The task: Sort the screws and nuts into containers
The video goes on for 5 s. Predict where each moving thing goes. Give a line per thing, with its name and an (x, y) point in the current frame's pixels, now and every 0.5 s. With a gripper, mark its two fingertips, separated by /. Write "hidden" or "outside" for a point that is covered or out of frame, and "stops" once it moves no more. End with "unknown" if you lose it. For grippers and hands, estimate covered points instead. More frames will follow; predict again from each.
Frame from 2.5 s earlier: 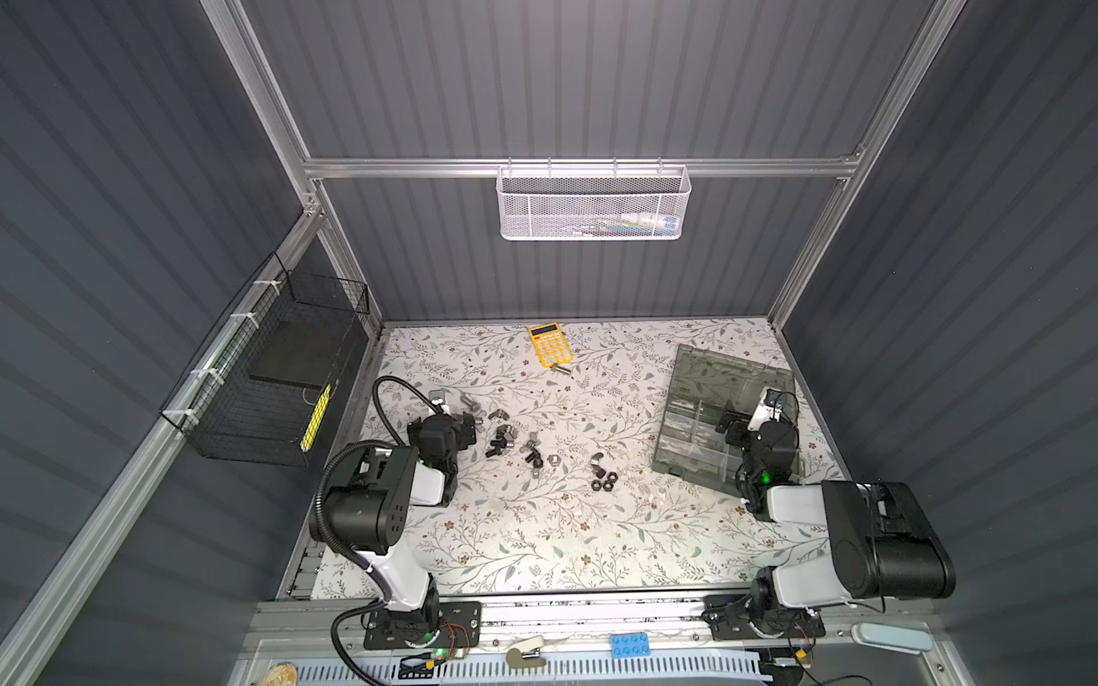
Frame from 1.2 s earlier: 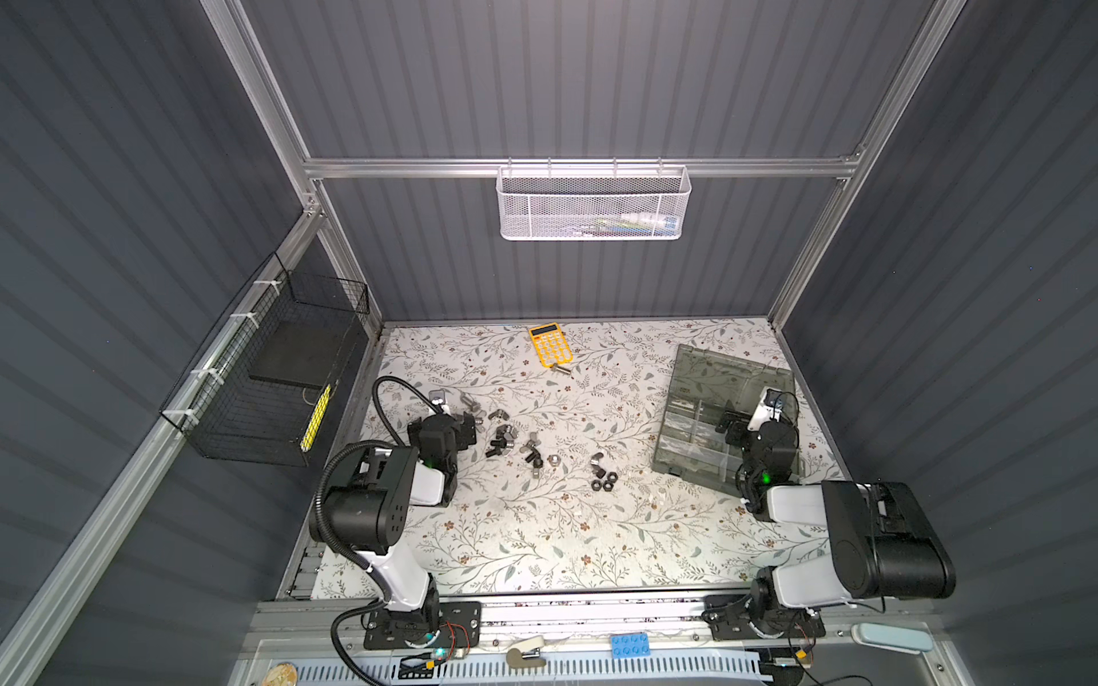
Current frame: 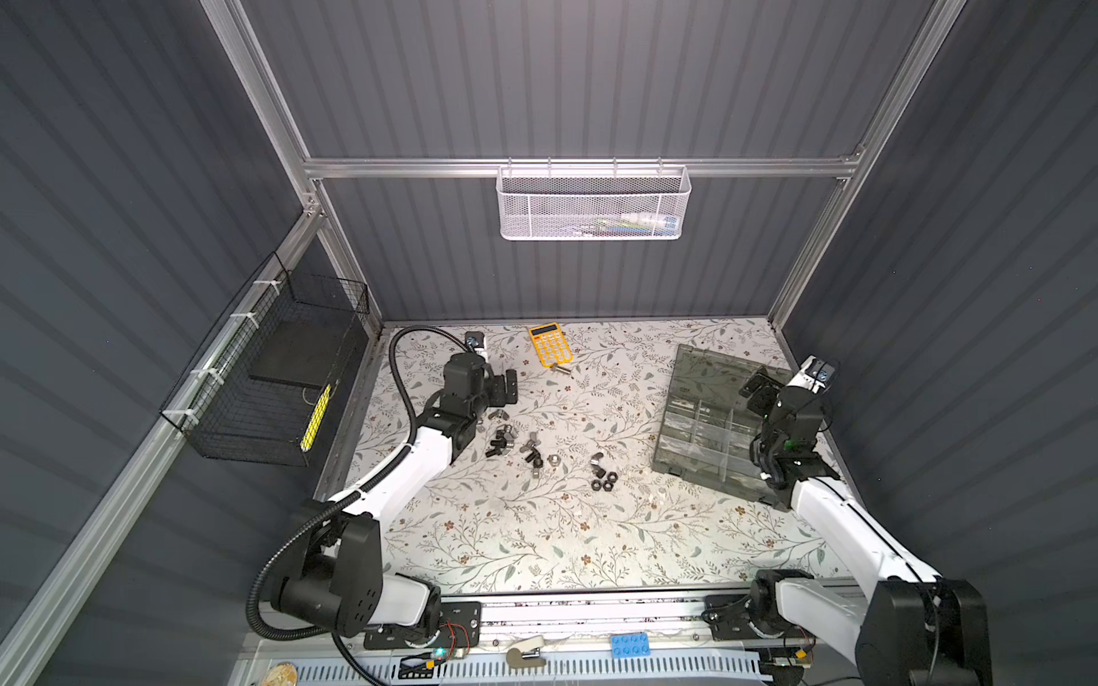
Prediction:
green compartment box: (726, 422) (726, 422) (722, 419) (718, 416) (710, 409) (701, 401) (700, 400) (681, 393) (664, 387) stops
robot's left gripper: (469, 373)/(512, 374) (581, 390)/(621, 402) (595, 417)/(634, 427) (597, 416)/(637, 425) (576, 412)/(615, 416) (560, 408)/(599, 409) (564, 410)/(603, 411) (564, 412)/(603, 412) (560, 412)/(599, 411) (553, 406)/(592, 405) (539, 395)/(578, 393)
robot's right gripper: (763, 367)/(806, 389) (770, 403)/(807, 433) (782, 436)/(814, 471) (766, 436)/(798, 467) (733, 408)/(771, 428) (708, 393)/(747, 403) (746, 388)/(786, 406) (733, 408)/(769, 428) (704, 398)/(740, 411) (694, 395)/(731, 402) (679, 364)/(719, 367)

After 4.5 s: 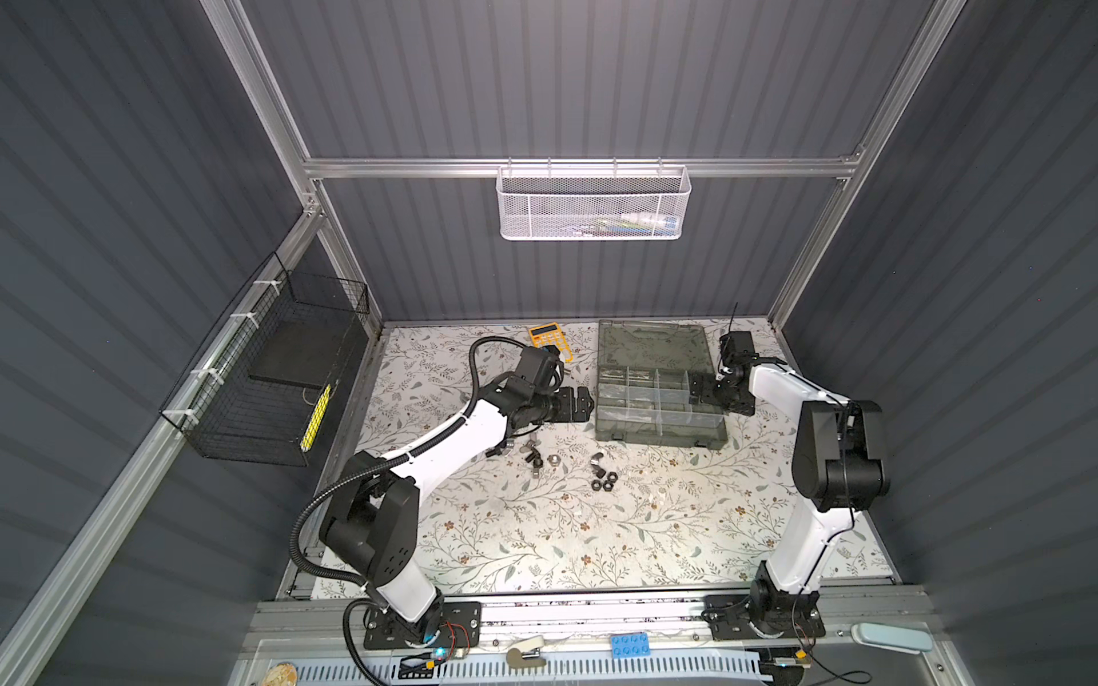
robot's left gripper: (553, 406)/(592, 405) (539, 395)/(578, 393) (508, 405)/(538, 387) (507, 413)/(534, 393) (508, 413)/(534, 393) (507, 413)/(533, 393) (505, 413)/(531, 392) (505, 413)/(531, 392) (506, 413)/(531, 392) (503, 416)/(530, 394) (506, 404)/(533, 383)
robot's right gripper: (694, 395)/(731, 402) (679, 364)/(719, 367) (590, 349)/(621, 340) (550, 367)/(574, 361) (549, 364)/(574, 363) (548, 361)/(571, 367) (546, 364)/(565, 370) (542, 375)/(557, 379) (547, 373)/(561, 378) (544, 358)/(570, 364) (577, 353)/(612, 356)

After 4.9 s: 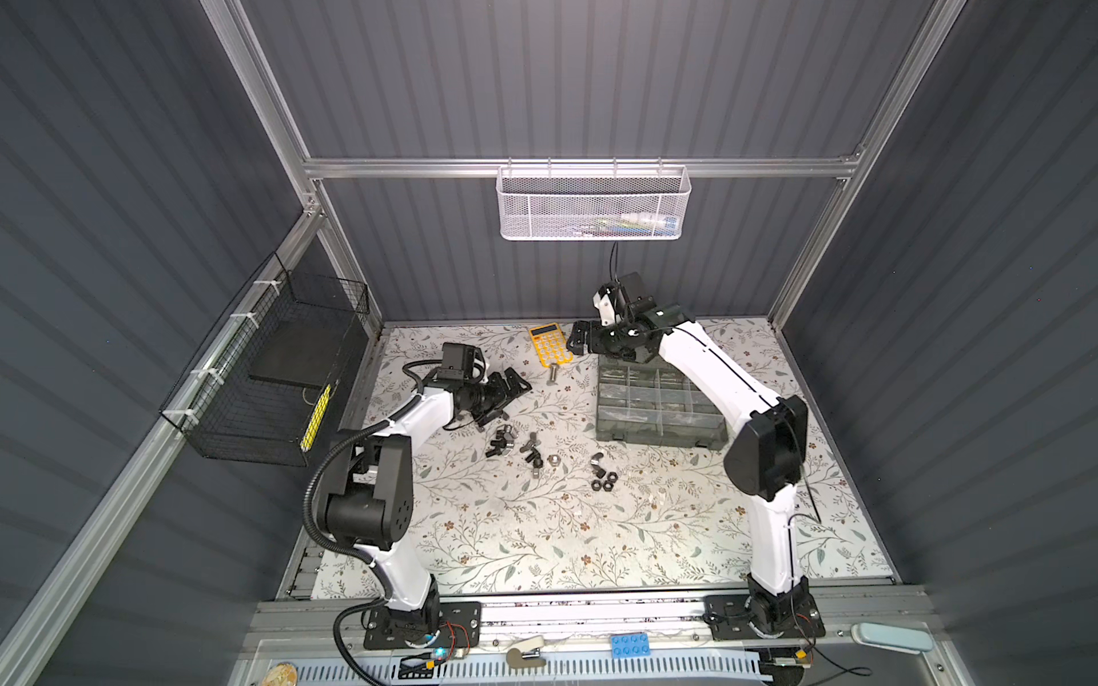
silver bolt: (552, 374) (552, 374) hidden hidden hidden hidden hidden hidden hidden (640, 422) hidden
robot's left gripper: (502, 410)/(529, 387) (537, 386)/(561, 376) (541, 378)/(557, 375) (551, 377)/(555, 377) (548, 392)/(552, 392) (574, 393)/(579, 393) (618, 418)/(623, 420) (620, 423)/(624, 425) (614, 420)/(626, 425) (595, 405)/(626, 411) (525, 423)/(567, 421)
robot's right gripper: (566, 345)/(601, 348) (606, 383)/(640, 388) (624, 399)/(657, 408) (630, 400)/(662, 411) (651, 392)/(681, 409) (674, 382)/(702, 405) (700, 390)/(724, 419) (696, 390)/(718, 419) (692, 394)/(715, 421) (666, 399)/(693, 421) (625, 416)/(662, 423)

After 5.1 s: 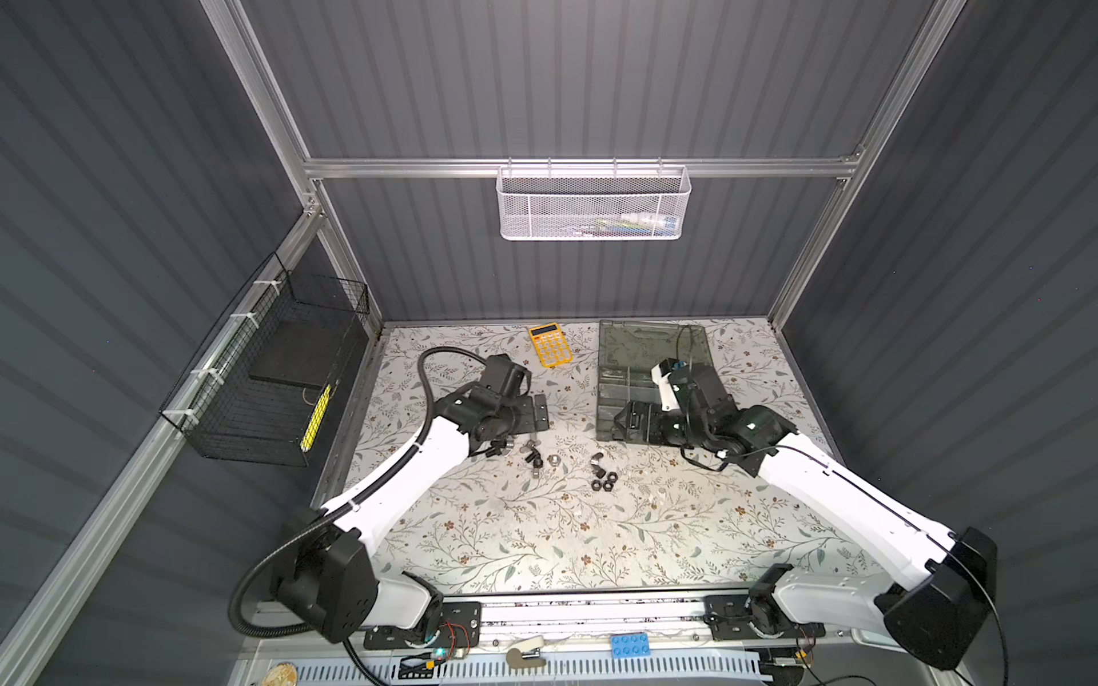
robot's left gripper: (504, 420)/(547, 415) (457, 409)/(501, 398) (463, 415)/(501, 402) (467, 403)/(491, 393) (470, 402)/(488, 395) (458, 407)/(480, 398) (453, 405)/(476, 398) (454, 410)/(476, 402) (456, 409)/(477, 402) (453, 411)/(474, 404) (457, 415)/(482, 411)
robot's right gripper: (614, 419)/(652, 423) (558, 417)/(601, 410) (553, 451)/(595, 443) (548, 464)/(592, 454) (554, 464)/(597, 457) (540, 470)/(582, 465) (514, 458)/(556, 452) (529, 445)/(569, 445) (539, 450)/(578, 450) stops

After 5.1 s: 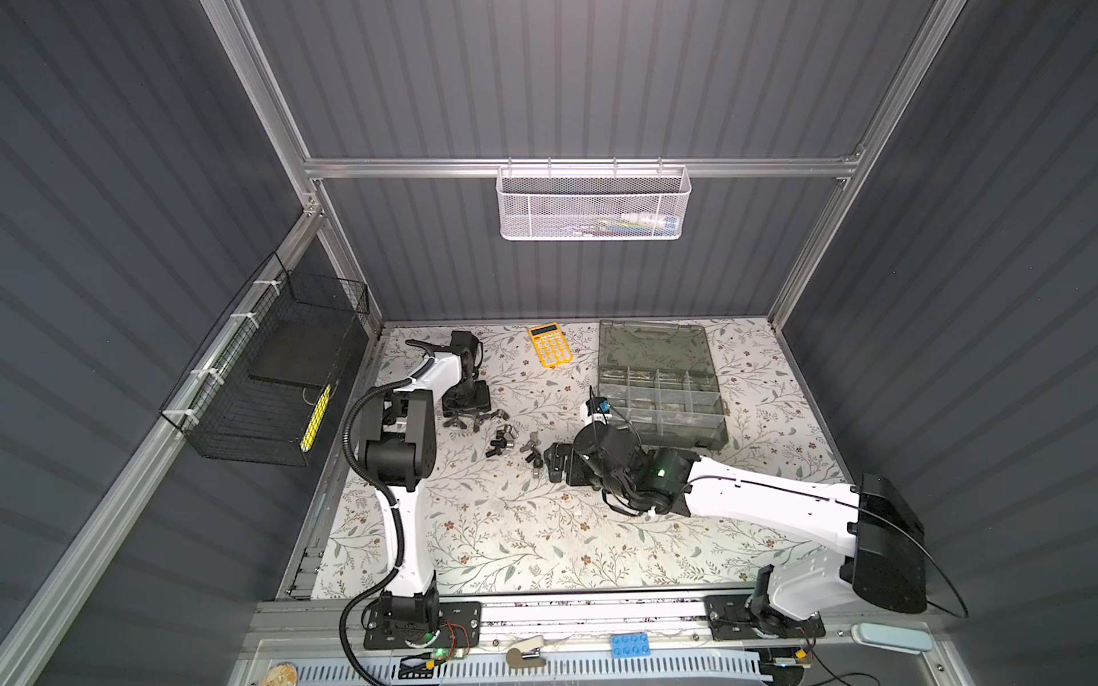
robot's left gripper: (458, 415)/(483, 411) (456, 418)/(483, 414) (457, 417)/(484, 413) (460, 416)/(483, 413) (462, 415)/(481, 413) (467, 414)/(486, 411) (484, 410)/(503, 407) (504, 389)/(523, 384) (574, 392)/(594, 390) (616, 419)/(636, 419) (612, 418)/(637, 418)
robot's right gripper: (544, 454)/(584, 454) (545, 454)/(585, 454) (544, 455)/(584, 455) (544, 455)/(584, 456) (545, 456)/(585, 456) (550, 452)/(589, 454) (568, 435)/(606, 441) (609, 399)/(645, 411) (652, 388)/(685, 405) (673, 396)/(703, 416) (674, 398)/(703, 418)

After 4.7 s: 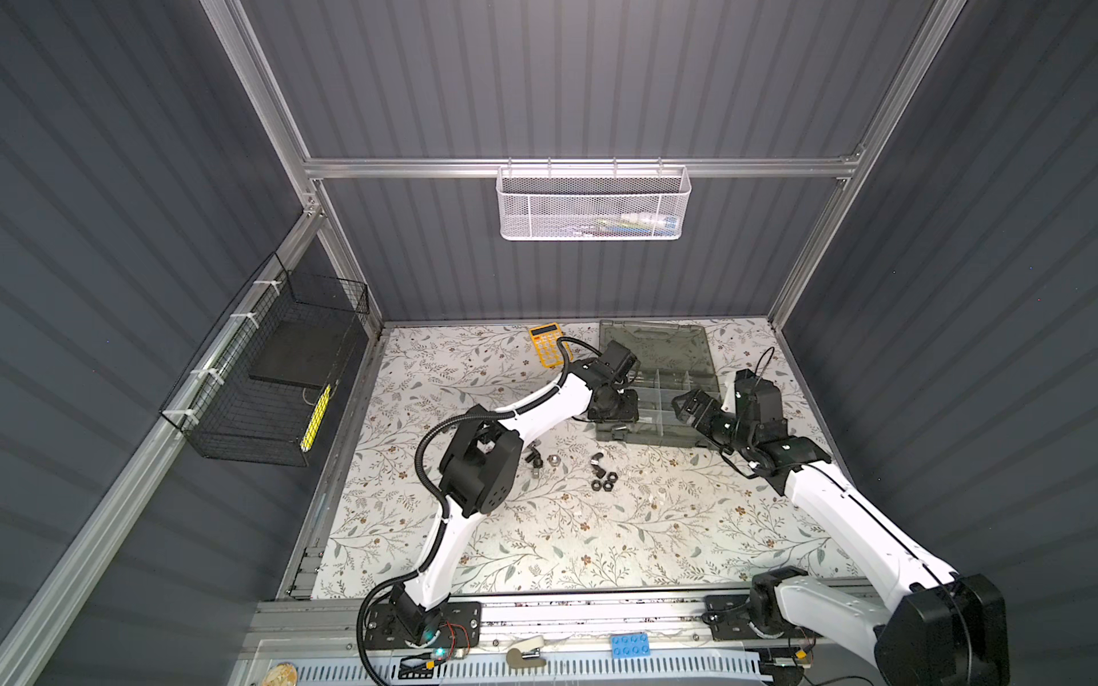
robot's left gripper: (616, 417)/(636, 417) (604, 417)/(643, 418) (574, 384)/(615, 382) (535, 381)/(575, 374) (486, 436)/(523, 420) (482, 456)/(514, 436) (484, 463)/(514, 441) (483, 466)/(512, 443) (490, 468)/(516, 443) (509, 455)/(536, 433) (562, 411)/(591, 397)
robot's right gripper: (675, 399)/(704, 419) (671, 400)/(700, 419) (654, 394)/(686, 408) (604, 378)/(640, 381) (558, 416)/(594, 402) (533, 454)/(552, 441) (531, 456)/(544, 448) (531, 461)/(539, 456) (539, 457)/(543, 454) (569, 423)/(573, 422) (650, 405)/(654, 406)

